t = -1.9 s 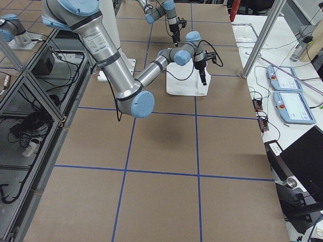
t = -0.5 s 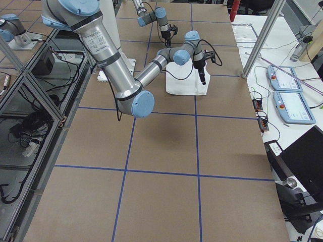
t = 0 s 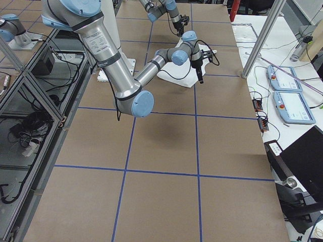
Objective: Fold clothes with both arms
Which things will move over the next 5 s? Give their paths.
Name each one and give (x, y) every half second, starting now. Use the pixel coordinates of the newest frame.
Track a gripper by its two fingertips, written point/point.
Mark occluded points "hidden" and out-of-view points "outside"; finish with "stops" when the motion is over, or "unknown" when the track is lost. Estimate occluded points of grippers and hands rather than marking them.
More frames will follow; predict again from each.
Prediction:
white folded shirt: (186, 65) (198, 58) (202, 56) (202, 56) (202, 56) (202, 56) (202, 56) (202, 56) (202, 56) (200, 59) (195, 64)
robot's left gripper: (183, 40)/(183, 41) (211, 38)/(211, 38) (221, 38)/(221, 41) (218, 34)/(216, 41) (216, 33)/(214, 39) stops
robot's right gripper: (201, 75)/(202, 83) (198, 72)/(199, 80) (193, 67)/(193, 75) (192, 61)/(190, 68) (195, 66)/(193, 71) (195, 70)/(193, 73) (194, 69)/(193, 72) (193, 70)/(192, 72) (193, 70)/(192, 73) (193, 72)/(193, 72) (190, 73)/(190, 74)

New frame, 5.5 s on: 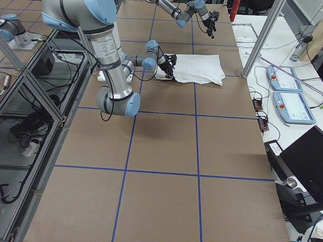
robot's left gripper: (215, 32)/(213, 39) (214, 32)/(212, 38) (213, 32)/(211, 39) (213, 32)/(211, 39) (213, 32)/(211, 39) (213, 32)/(211, 39) (213, 32)/(211, 39) (213, 33)/(211, 39) (213, 33)/(211, 39) (209, 34)/(206, 39) (189, 40)/(187, 44)
robot's right gripper: (175, 79)/(175, 80) (172, 78)/(172, 82) (178, 67)/(177, 74) (176, 68)/(176, 73) (171, 70)/(172, 75) (168, 73)/(169, 76) (167, 75)/(169, 78) (165, 79)/(167, 82) (163, 82)/(165, 86) (167, 73)/(169, 79) (168, 70)/(168, 80)

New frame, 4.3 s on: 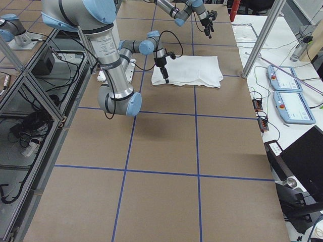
robot's left gripper: (212, 33)/(210, 39) (200, 37)/(198, 41) (178, 45)/(176, 48) (165, 53)/(164, 56) (161, 55)/(160, 57) (159, 57)/(158, 59) stops
robot's right gripper: (165, 79)/(168, 83) (168, 70)/(169, 79) (168, 70)/(166, 80) (167, 69)/(165, 79) (166, 69)/(164, 79) (166, 69)/(164, 79) (166, 69)/(164, 79) (164, 70)/(160, 79) (161, 73)/(154, 80) stops

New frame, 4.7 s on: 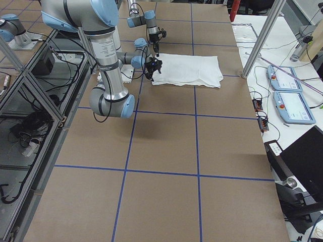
white folded shirt: (188, 71) (188, 70) (188, 70) (186, 69) (179, 69) (172, 68) (173, 68) (176, 69) stops
robot's left gripper: (158, 57)/(158, 58) (158, 57)/(158, 57) (158, 57)/(158, 57) (158, 56)/(157, 56) (152, 46)/(152, 46) (146, 38)/(146, 38) (164, 41)/(164, 42) (181, 46)/(181, 46) (188, 51)/(187, 52) (194, 40)/(192, 45) (195, 38)/(192, 44)
robot's right gripper: (160, 74)/(153, 81) (161, 73)/(155, 79) (160, 74)/(158, 76) (161, 74)/(160, 75) (155, 62)/(154, 63) (150, 55)/(150, 56) (166, 57)/(166, 58) (179, 64)/(179, 65) (183, 67)/(182, 69) (183, 61)/(179, 68) (186, 63)/(182, 70)

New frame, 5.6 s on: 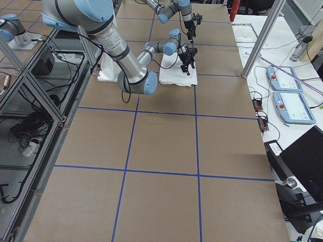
robot's right gripper: (193, 69)/(189, 76) (192, 74)/(188, 78) (189, 77)/(189, 78) (193, 78)/(193, 78) (196, 77)/(195, 79) (196, 66)/(192, 72) (186, 67)/(182, 73) (182, 72)/(179, 77) (185, 73)/(183, 78) (199, 69)/(196, 75) (201, 64)/(198, 71)

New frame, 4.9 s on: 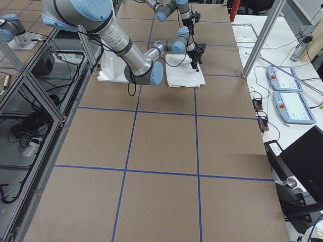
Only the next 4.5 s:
robot's left gripper: (193, 36)/(190, 42) (185, 30)/(182, 35) (184, 8)/(179, 13) outside/(177, 0) outside outside stops
robot's right gripper: (201, 65)/(198, 72) (198, 60)/(197, 67) (196, 77)/(198, 85) (185, 115)/(188, 128) (169, 137)/(168, 153) (167, 142)/(167, 160) (165, 145)/(164, 163) stops

